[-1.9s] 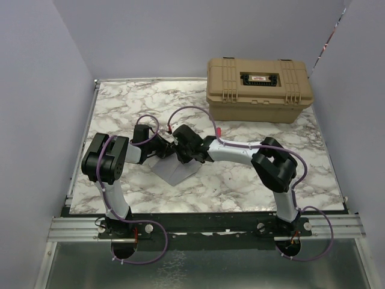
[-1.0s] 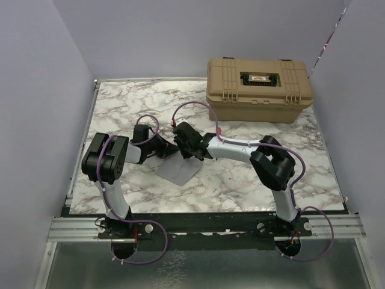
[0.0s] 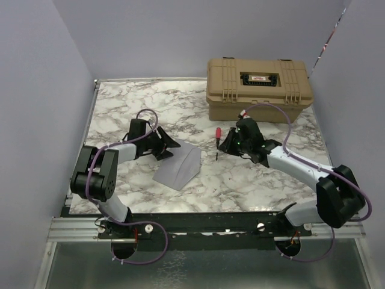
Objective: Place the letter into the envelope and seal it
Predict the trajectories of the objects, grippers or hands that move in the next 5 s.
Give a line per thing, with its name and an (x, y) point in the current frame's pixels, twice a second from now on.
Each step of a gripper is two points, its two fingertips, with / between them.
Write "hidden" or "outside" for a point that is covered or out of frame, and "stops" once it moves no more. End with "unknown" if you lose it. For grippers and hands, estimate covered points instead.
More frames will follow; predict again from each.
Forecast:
grey envelope: (179, 164) (179, 164) (179, 164) (179, 164) (182, 164) (186, 164) (188, 164) (185, 164) stops
robot's left gripper: (174, 153)/(180, 145) (164, 157)/(175, 149) (157, 155)/(172, 147) (154, 157)/(168, 151) (161, 161)/(168, 157) (171, 168)/(175, 165) (171, 168)/(175, 166) (171, 168)/(175, 166) (171, 168)/(174, 166) (171, 167)/(174, 165) (175, 152)/(178, 150)
robot's right gripper: (221, 147)/(224, 148) (230, 144)/(231, 145) (231, 145)/(234, 150) (236, 146)/(243, 155) (238, 152)/(240, 154) (219, 165)/(219, 166) (207, 164)/(207, 164) (199, 162)/(199, 162) (192, 161)/(193, 161) (190, 161)/(190, 161) (189, 160)/(191, 159)

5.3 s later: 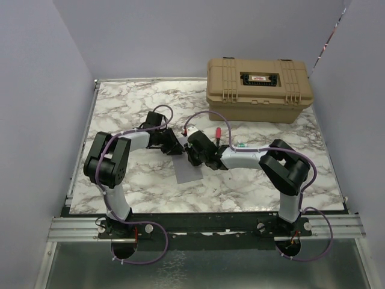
robot's left gripper: (183, 152)/(185, 150) (188, 145)/(189, 145) (190, 146)/(190, 146) (187, 149)/(187, 149) (186, 149)/(186, 149) (184, 148)/(184, 148) (183, 148)/(183, 148) (182, 149)/(182, 149) (182, 149)/(182, 149) (181, 146)/(181, 146) (181, 138)/(181, 138)
robot's right gripper: (190, 158)/(192, 157) (191, 157)/(192, 156) (192, 156)/(193, 156) (188, 154)/(190, 152) (183, 154)/(188, 150) (179, 154)/(187, 149) (178, 156)/(187, 150) (183, 162)/(187, 159) (190, 169)/(190, 169) (194, 168)/(194, 168) (188, 156)/(188, 156)

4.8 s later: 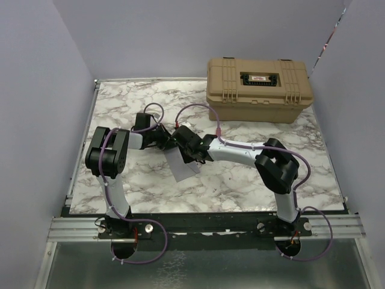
robot's left gripper: (181, 142)/(181, 142) (180, 137)/(180, 137) (178, 139)/(178, 139) (178, 139)/(178, 139) (178, 139)/(178, 139) (178, 139)/(178, 139) (177, 140)/(177, 140) (177, 140)/(177, 140) (177, 140)/(177, 140) (175, 136)/(179, 133) (154, 125)/(169, 116)
robot's right gripper: (187, 157)/(187, 157) (184, 150)/(185, 149) (178, 148)/(179, 147) (176, 149)/(177, 148) (174, 151)/(176, 150) (173, 154)/(177, 151) (173, 155)/(177, 152) (175, 159)/(178, 155) (183, 167)/(184, 166) (198, 168)/(202, 165) (238, 138)/(249, 140)

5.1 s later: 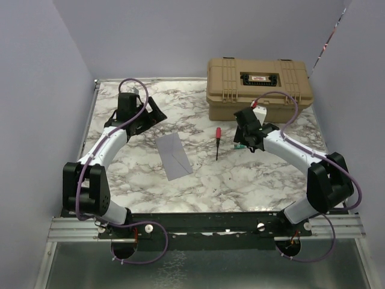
green and white glue stick: (239, 146) (239, 146) hidden (241, 148) (240, 146) (225, 131) (215, 119) (216, 118) (216, 122) (216, 126) (215, 126)
robot's left gripper: (151, 126)/(166, 117) (143, 128)/(159, 119) (144, 129)/(160, 119) (149, 128)/(164, 120) (157, 129)/(172, 122) (202, 130)/(213, 130) (213, 119)/(217, 119) (218, 120)/(218, 120) (219, 130)/(219, 130) stops
robot's right gripper: (239, 138)/(251, 142) (237, 142)/(249, 147) (239, 144)/(246, 147) (242, 144)/(248, 146) (246, 147)/(246, 147) (223, 123)/(223, 123) (214, 113)/(214, 113) (213, 113)/(214, 113) (213, 108)/(220, 104) (214, 123)/(217, 121) (213, 120)/(216, 118)

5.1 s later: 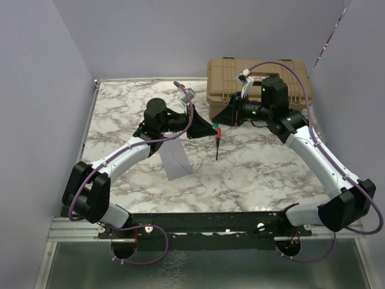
green and white glue stick: (215, 126) (214, 131) (210, 119) (211, 116) (212, 114) (211, 112) (210, 110) (209, 108) (209, 119) (210, 123) (208, 118)
robot's left gripper: (217, 131)/(217, 131) (215, 135)/(215, 136) (213, 119)/(214, 120) (212, 115)/(213, 116) (214, 115)/(215, 116) (216, 128)/(216, 129) (213, 111)/(214, 111) (211, 109)/(212, 109) (213, 119)/(213, 119) (212, 133)/(212, 133) (209, 119)/(209, 120)
robot's right gripper: (213, 119)/(215, 118) (212, 125)/(212, 125) (208, 110)/(216, 107) (208, 100)/(210, 101) (208, 103)/(209, 102) (211, 118)/(210, 114) (205, 95)/(214, 94) (205, 98)/(209, 98) (206, 107)/(208, 106) (206, 126)/(205, 113) (199, 102)/(206, 101)

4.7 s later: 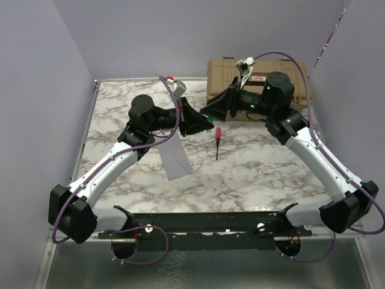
green and white glue stick: (210, 121) (206, 115) (205, 113) (205, 114) (210, 123) (213, 124) (211, 113) (212, 110) (210, 114) (207, 117) (202, 110)
robot's left gripper: (213, 123)/(213, 124) (208, 117)/(208, 118) (208, 117)/(209, 117) (208, 116)/(209, 116) (213, 127)/(213, 128) (215, 132)/(215, 133) (214, 116)/(215, 117) (215, 112)/(215, 113) (208, 105)/(211, 107) (208, 108)/(211, 110) (205, 104)/(206, 104)
robot's right gripper: (201, 110)/(206, 103) (198, 103)/(205, 102) (198, 102)/(203, 101) (200, 106)/(201, 106) (204, 118)/(204, 117) (209, 131)/(204, 120) (205, 97)/(211, 94) (207, 99)/(209, 98) (206, 100)/(207, 100) (202, 102)/(203, 101) (208, 100)/(216, 98)

